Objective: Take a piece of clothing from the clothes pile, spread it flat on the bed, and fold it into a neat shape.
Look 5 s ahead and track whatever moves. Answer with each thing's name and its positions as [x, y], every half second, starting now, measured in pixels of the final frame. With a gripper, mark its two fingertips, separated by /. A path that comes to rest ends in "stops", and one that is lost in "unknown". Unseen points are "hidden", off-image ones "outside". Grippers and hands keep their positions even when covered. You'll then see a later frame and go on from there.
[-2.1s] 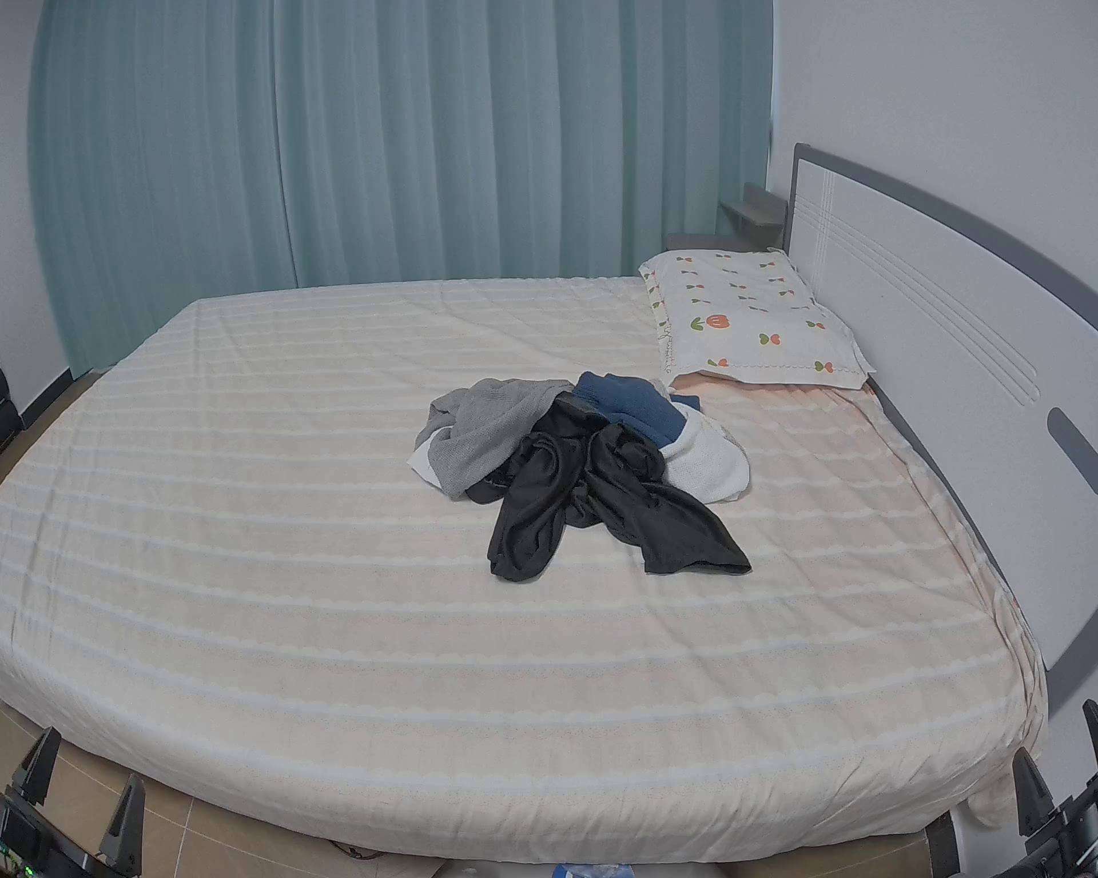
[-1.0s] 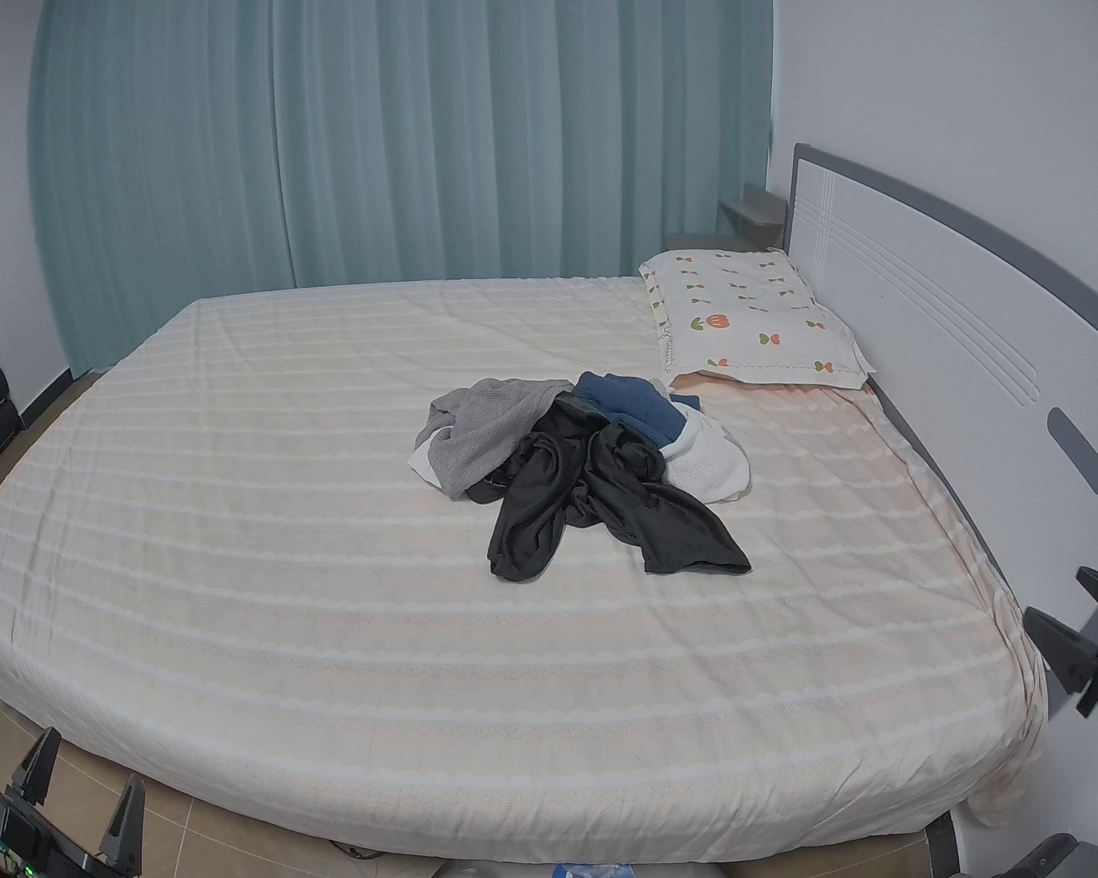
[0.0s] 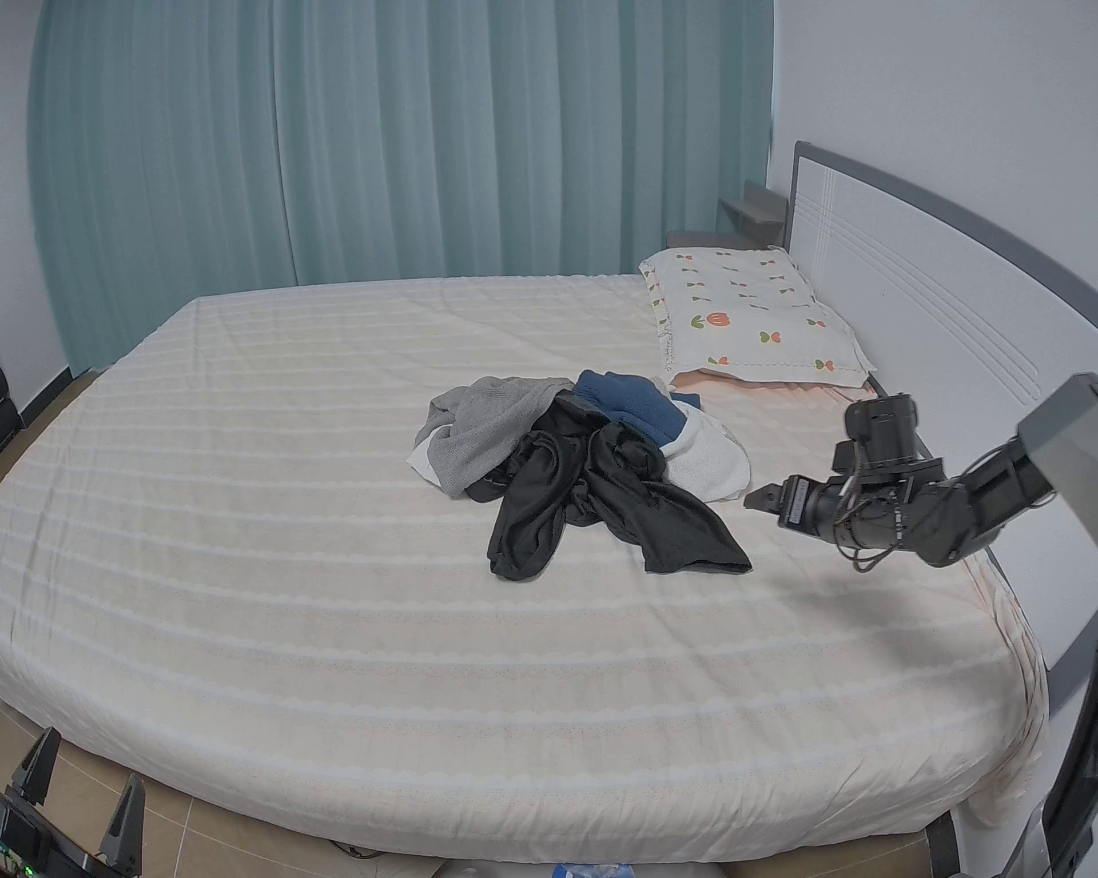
black T-shirt: [600, 496] [600, 496] [600, 496] [599, 494] [605, 489] [654, 489] [684, 458] [684, 458] [683, 473] stops
robot's left gripper: [58, 732]/[136, 778] [58, 732]/[136, 778] [58, 732]/[136, 778] [58, 732]/[136, 778] [58, 732]/[136, 778] [56, 727]/[135, 777] [52, 634]/[124, 696] [220, 612]/[302, 657] [387, 612]/[474, 632] [499, 613]/[581, 628] [510, 596]/[565, 595]
robot's right gripper: [748, 497]/[813, 519] [697, 527]/[761, 547] [684, 533]/[746, 551] [713, 542]/[717, 543] [720, 482]/[724, 484] [740, 339]/[743, 343] [764, 238]/[767, 243] [756, 223]/[759, 229] [745, 241]/[748, 246] [738, 234]/[742, 239] [743, 228]/[747, 233]

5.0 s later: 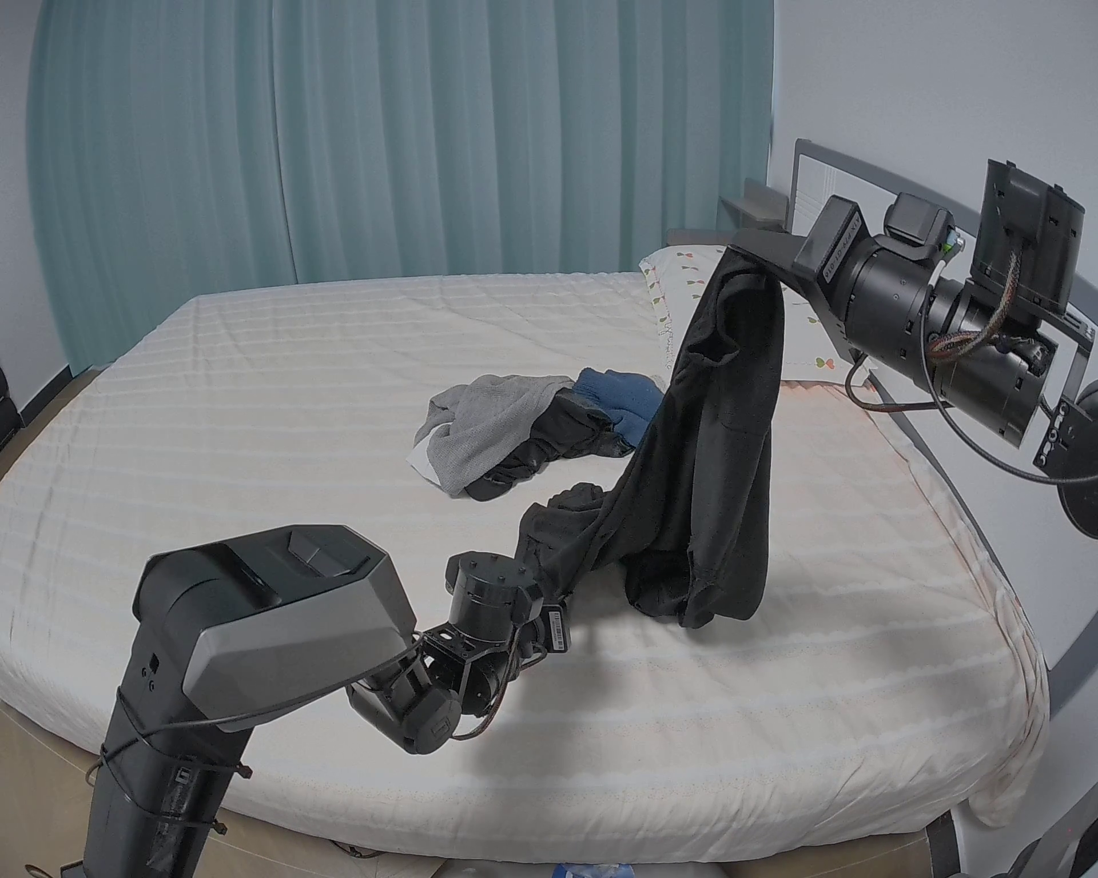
black T-shirt: [681, 470] [663, 496] [645, 523] [631, 568] [617, 588] [615, 583] [617, 583] [633, 586] [654, 591] [668, 593] [676, 593]
robot's left gripper: [510, 596]/[565, 595] [509, 547]/[514, 545] [446, 417]/[451, 413] [469, 551]/[473, 548] [474, 605]/[478, 602] [470, 608]/[474, 605] [477, 616]/[481, 613] [469, 605]/[473, 602] [465, 598]/[469, 595] [459, 594]/[462, 591] [453, 587]/[456, 583]
robot's right gripper: [743, 228]/[747, 233] [732, 306]/[735, 310] [760, 251]/[763, 256] [744, 450]/[746, 452] [727, 501]/[729, 503] [721, 515]/[724, 518] [721, 518]/[724, 520] [729, 509]/[733, 510] [730, 494]/[733, 496] [730, 481]/[734, 483] [736, 459]/[740, 461]

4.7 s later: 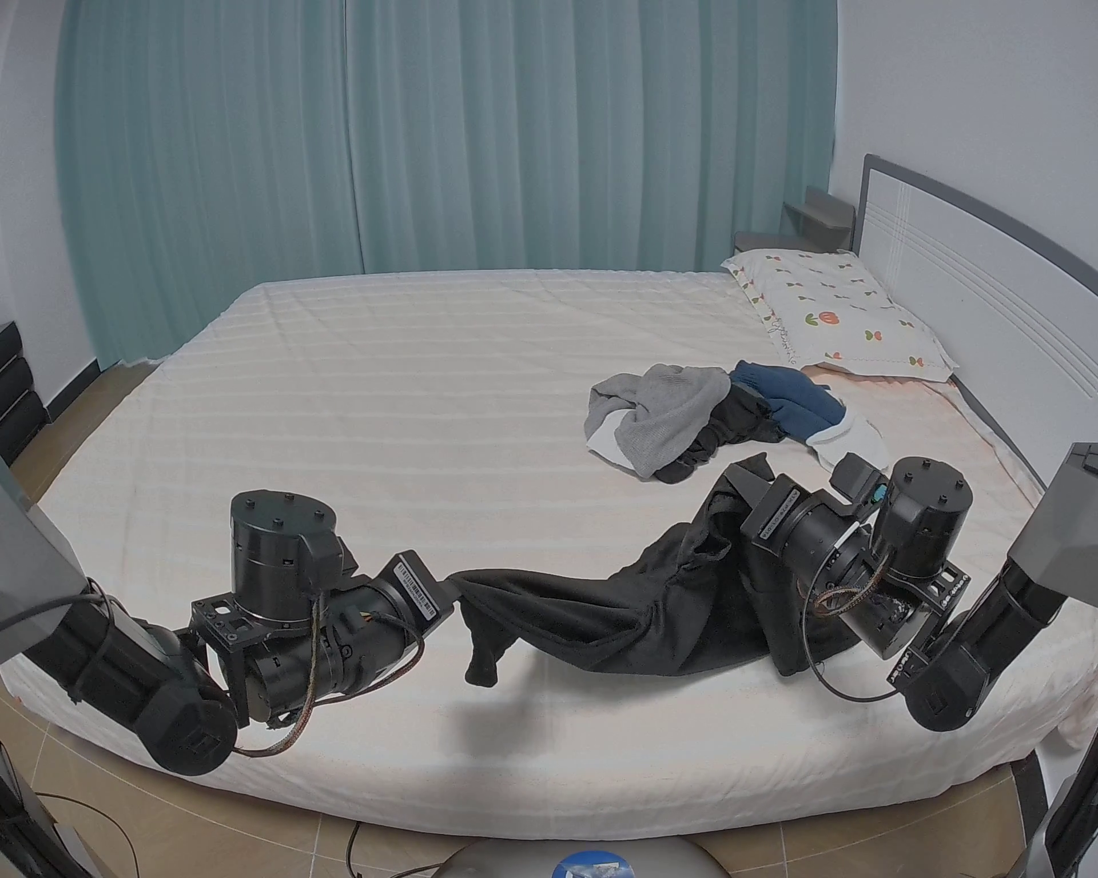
black T-shirt: [673, 593] [678, 593] [675, 594] [672, 595] [667, 578] [654, 495] [640, 437] [624, 476] [603, 552] [590, 604] [585, 625]
robot's left gripper: [456, 592]/[460, 589] [450, 584]/[454, 581] [450, 586]/[453, 583] [449, 585]/[452, 582] [436, 579]/[439, 575] [397, 506]/[400, 501] [330, 275]/[333, 269] [384, 293]/[387, 288] [437, 400]/[440, 396] [447, 493]/[458, 480] [393, 538]/[440, 486]
robot's right gripper: [736, 462]/[739, 465] [740, 457]/[743, 460] [738, 457]/[741, 460] [725, 467]/[728, 469] [725, 470]/[729, 472] [824, 382]/[827, 385] [947, 91]/[949, 96] [857, 152]/[860, 156] [765, 283]/[769, 285] [716, 413]/[750, 433] [725, 460]/[779, 489]

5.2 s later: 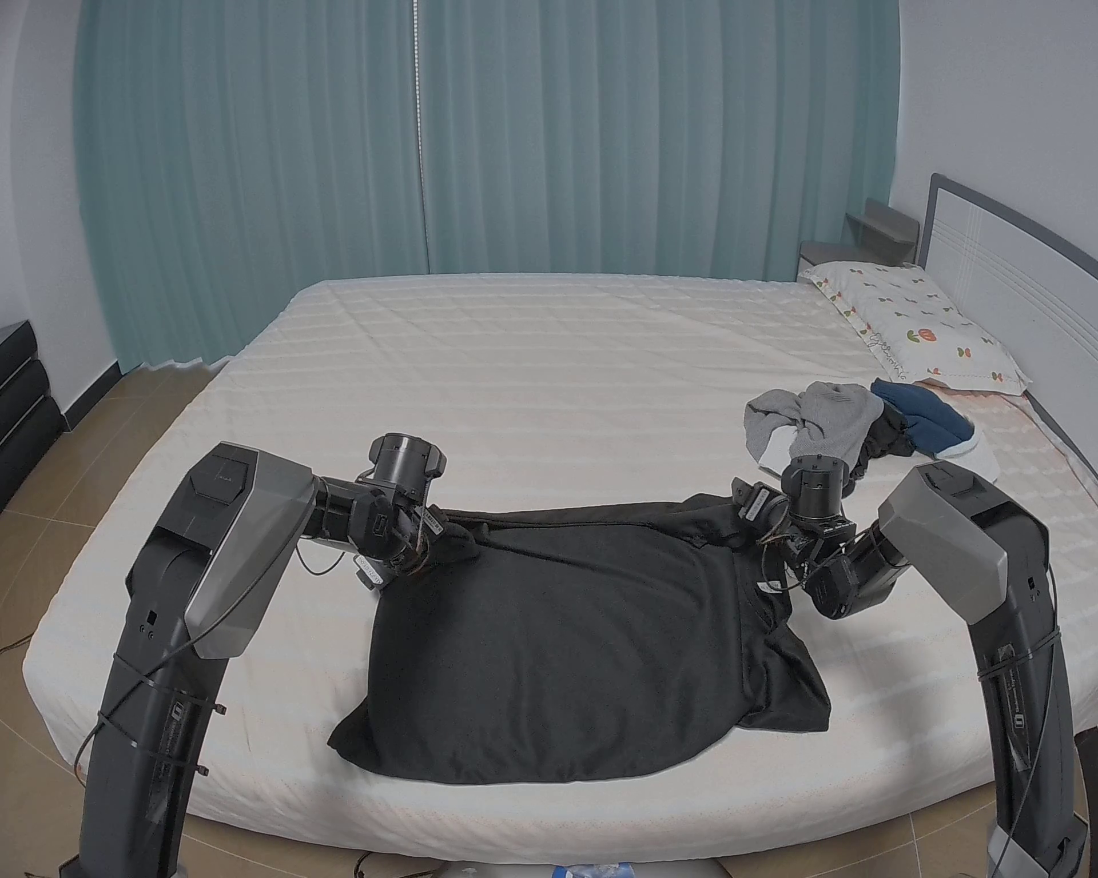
black T-shirt: [583, 633] [583, 633] [583, 633] [585, 609] [584, 591] [583, 588] [583, 588] [582, 587] [582, 584] [582, 580] [582, 562]
robot's left gripper: [383, 575]/[435, 529] [384, 579]/[437, 527] [364, 626]/[422, 569] [347, 676]/[404, 620] [332, 698]/[389, 646] [340, 704]/[397, 655] [366, 685]/[370, 681] [352, 698]/[355, 695] [337, 662]/[340, 659] [331, 651]/[334, 648] [327, 631]/[330, 628]
robot's right gripper: [743, 475]/[796, 504] [773, 505]/[823, 538] [792, 553]/[841, 589] [793, 589]/[837, 626] [787, 610]/[832, 646] [779, 611]/[824, 646] [774, 616]/[820, 649] [778, 619]/[828, 646] [770, 609]/[822, 631] [771, 609]/[800, 618] [792, 548]/[795, 549]

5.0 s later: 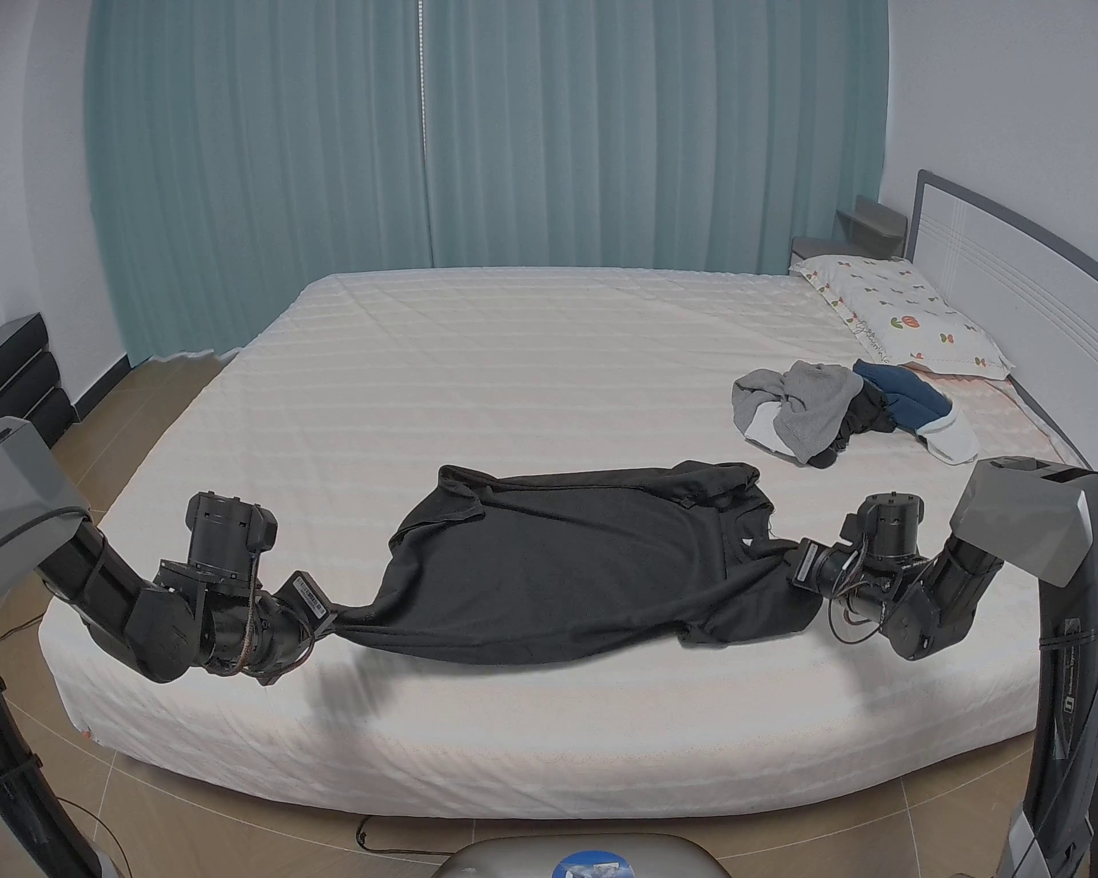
black T-shirt: [582, 562] [583, 540] [572, 540] [570, 541] [570, 542] [570, 542] [570, 542] [572, 543] [581, 548] [588, 570] [593, 597]
robot's left gripper: [327, 631]/[330, 628] [325, 601]/[328, 598] [333, 605]/[335, 601] [336, 612]/[338, 608] [335, 614]/[338, 610] [335, 615]/[337, 611] [335, 615]/[338, 612] [335, 615]/[337, 612] [333, 617]/[335, 614] [317, 651]/[320, 648] [313, 716]/[317, 714]
robot's right gripper: [792, 548]/[795, 549] [785, 471]/[788, 472] [765, 456]/[769, 458] [746, 469]/[797, 494] [752, 506]/[803, 531] [718, 543]/[771, 569] [708, 562]/[754, 583] [738, 560]/[740, 561] [771, 568]/[774, 570] [824, 623]/[827, 624] [852, 698]/[855, 698]

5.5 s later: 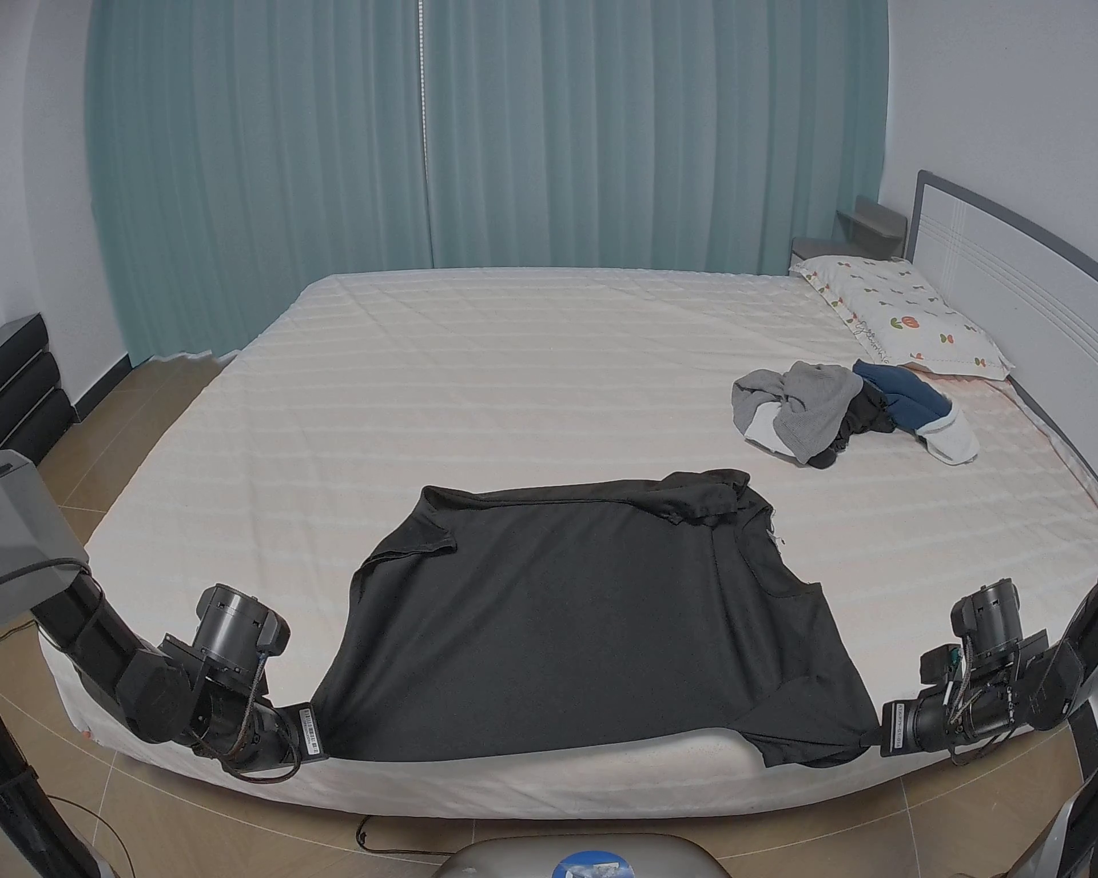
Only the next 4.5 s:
black T-shirt: [599, 624] [599, 626] [599, 628] [599, 634] [599, 662] [599, 680] [599, 689] stops
robot's left gripper: [307, 753]/[312, 752] [277, 760]/[352, 748] [288, 724]/[362, 698] [306, 687]/[367, 639] [320, 674]/[374, 618] [329, 661]/[377, 597] [353, 641]/[404, 578] [423, 603]/[477, 546] [457, 608]/[512, 557] [396, 574]/[444, 522]
robot's right gripper: [867, 731]/[870, 731] [827, 721]/[879, 719] [808, 658]/[866, 667] [787, 615]/[834, 648] [773, 610]/[815, 649] [764, 613]/[804, 654] [759, 614]/[798, 659] [754, 618]/[793, 662] [749, 623]/[790, 665] [748, 626]/[789, 667]

